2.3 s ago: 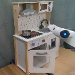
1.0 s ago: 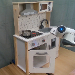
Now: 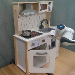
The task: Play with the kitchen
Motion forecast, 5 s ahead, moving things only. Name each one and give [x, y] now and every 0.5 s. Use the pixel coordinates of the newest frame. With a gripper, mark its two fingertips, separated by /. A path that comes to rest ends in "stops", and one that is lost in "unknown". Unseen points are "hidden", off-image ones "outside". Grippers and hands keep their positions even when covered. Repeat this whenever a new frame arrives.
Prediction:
gripper: [53, 39]/[60, 41] [51, 40]/[58, 42] [50, 42]/[57, 43] [49, 43]/[55, 44] [48, 45]/[54, 46] [47, 48]/[53, 49] [46, 49]/[52, 50] [46, 49]/[52, 50] [46, 50]/[52, 50] [47, 50]/[50, 50] [49, 52]/[49, 52]

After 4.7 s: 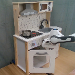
white oven door with window and gray handle: [42, 62] [42, 62] [42, 62] [42, 62] [42, 63] [42, 64] [42, 65] [41, 66] stops
gripper: [49, 50]/[49, 50] [48, 53]/[48, 53] [48, 54]/[48, 54] [48, 55]/[48, 55] [49, 58]/[49, 58] [50, 60]/[50, 60] [51, 61]/[51, 61] [50, 63]/[50, 63] [49, 60]/[49, 60] [45, 57]/[52, 61] [46, 55]/[52, 58]

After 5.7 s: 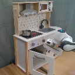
gripper: [47, 51]/[54, 55] [48, 48]/[55, 52] [49, 45]/[56, 49] [50, 42]/[57, 46] [51, 40]/[58, 43] [52, 39]/[58, 42] [51, 38]/[58, 41] [50, 38]/[57, 40] [47, 37]/[54, 39] [44, 39]/[51, 40] [41, 43]/[48, 43]

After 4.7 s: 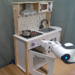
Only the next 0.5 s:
gripper: [43, 40]/[50, 41] [41, 44]/[47, 43]

